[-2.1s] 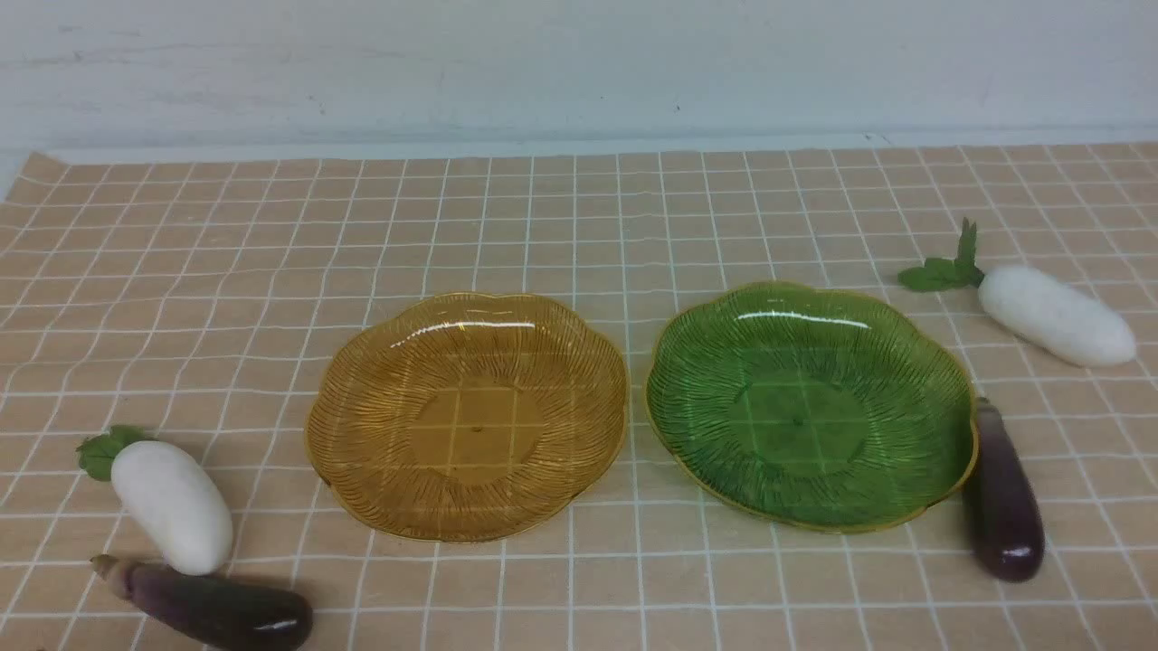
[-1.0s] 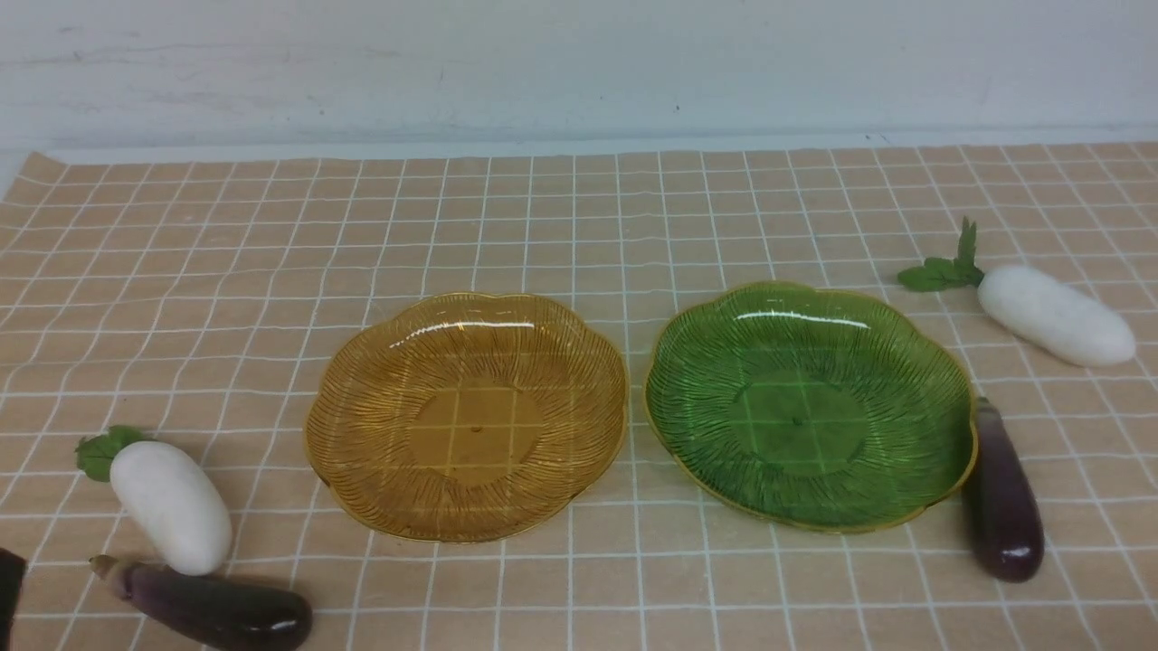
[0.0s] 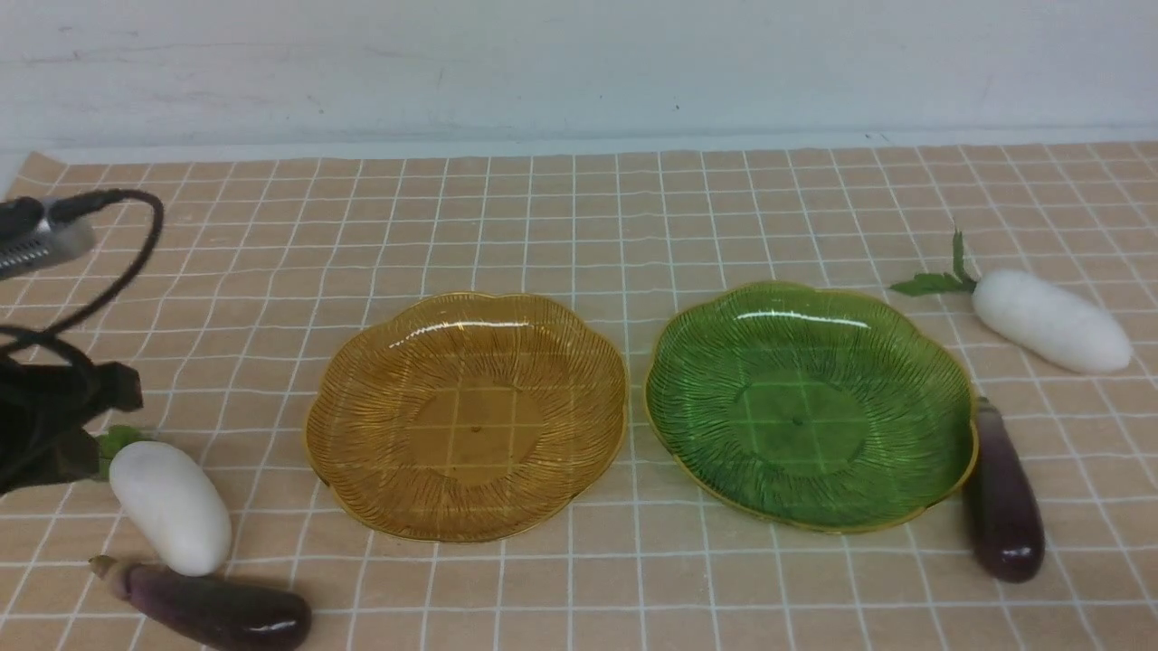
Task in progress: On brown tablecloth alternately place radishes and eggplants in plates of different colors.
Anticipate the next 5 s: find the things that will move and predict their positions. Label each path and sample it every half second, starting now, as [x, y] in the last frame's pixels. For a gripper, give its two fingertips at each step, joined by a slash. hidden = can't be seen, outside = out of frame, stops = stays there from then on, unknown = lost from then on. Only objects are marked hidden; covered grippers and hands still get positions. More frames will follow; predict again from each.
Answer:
white radish with green leaves: [165, 497] [165, 497] [163, 494] [246, 468] [387, 429] [471, 404] [467, 400] [473, 400] [477, 400] [471, 401] [451, 405]
white radish with green leaves: [1035, 313] [1009, 342] [1005, 349] [1006, 347] [1006, 347] [1006, 344] [1004, 335] [1014, 298] [872, 253] [605, 294] [521, 409]
purple eggplant: [210, 606] [210, 606] [198, 613] [188, 607] [183, 588] [181, 577] stops
robot's left gripper: [110, 457]/[120, 453] [112, 478]/[200, 437] [138, 498]/[210, 463] [232, 303]/[283, 283] [483, 329]/[532, 325] [454, 366]/[525, 369] [471, 280]/[471, 280] [469, 286]/[469, 286] [358, 302]/[358, 302] [211, 304]/[211, 304] [218, 263]/[218, 263]
robot's right gripper: outside outside outside outside outside [1091, 309]/[1103, 310] [996, 356]/[1073, 346] [981, 367]/[1040, 364] [950, 199]/[1016, 210] [529, 379]/[590, 376] [515, 377]/[591, 382]

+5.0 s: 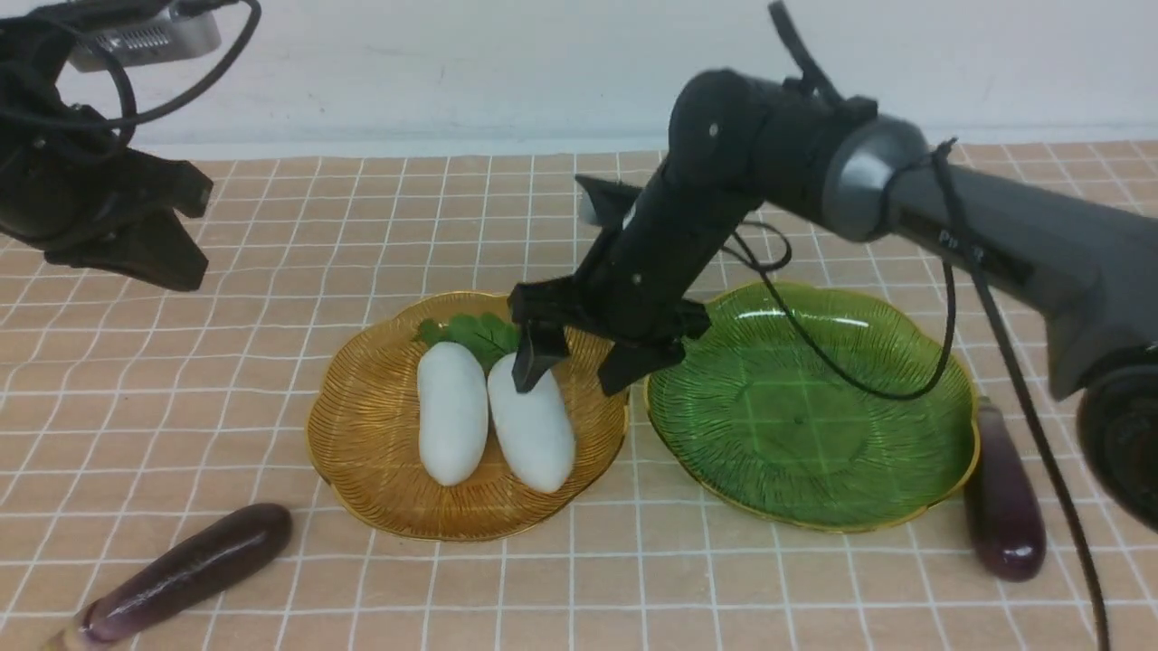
white radish with green leaves: [451, 405] [387, 412] [402, 414] stops
purple eggplant: [181, 577] [181, 577] [181, 577] [177, 581] [171, 588] [458, 495] [756, 403] [809, 418] [852, 432] [843, 424] [843, 399]
purple eggplant: [1002, 495] [1002, 495] [1002, 495] [1002, 495] [1002, 495] [1002, 495] [1002, 495] [1001, 495] [1001, 495] [1045, 502] [1020, 437]
green translucent plate: [811, 407] [811, 407] [811, 407] [811, 407] [811, 407] [810, 407] [810, 403] [819, 386] stops
robot's left gripper: [218, 263]/[218, 263] [256, 322]/[256, 322] [187, 498]/[223, 510] [193, 557]/[250, 587] [262, 415]/[300, 424] [650, 305]/[692, 313] [829, 372]/[875, 379] [784, 298]/[867, 297] [766, 116]/[766, 116] [719, 79]/[719, 79] [604, 141]/[604, 141]
robot's right gripper: [515, 377]/[591, 382] [792, 247]/[826, 238] [917, 390]/[945, 380] [902, 403]/[930, 393] [987, 351]/[1017, 339] outside [1123, 451]/outside [1047, 465]/[1146, 479] [962, 521]/[1049, 538] [1059, 521]/[1126, 542] [807, 364]/[859, 371]

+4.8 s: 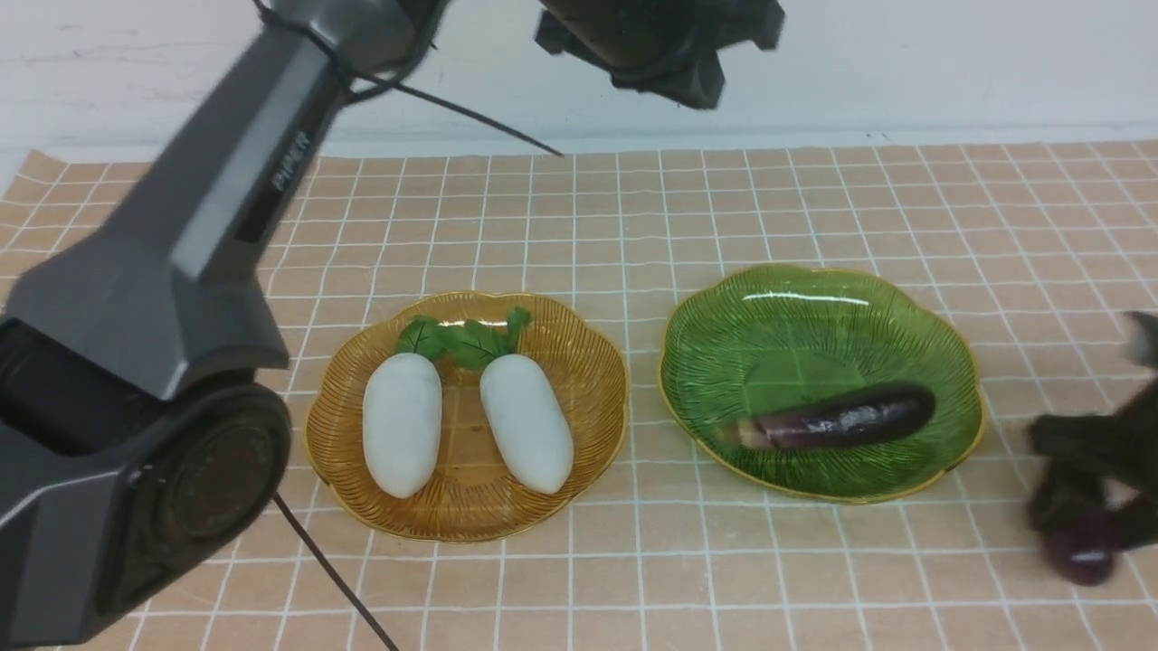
purple eggplant: [838, 420] [850, 369] [861, 356] stops
purple eggplant: [1071, 506] [943, 333] [798, 374] [792, 389] stops
robot's left gripper: [674, 72]/[674, 72] [520, 150]/[520, 150] [378, 184]/[378, 184] [351, 262]/[351, 262] [342, 260]/[342, 260] [237, 356]/[237, 356] [154, 431]/[154, 431] [121, 455]/[121, 455] outside stops
robot's right gripper: [948, 365]/[1004, 385] [768, 391]/[828, 395] [930, 355]/[979, 349] outside outside outside outside outside outside outside outside

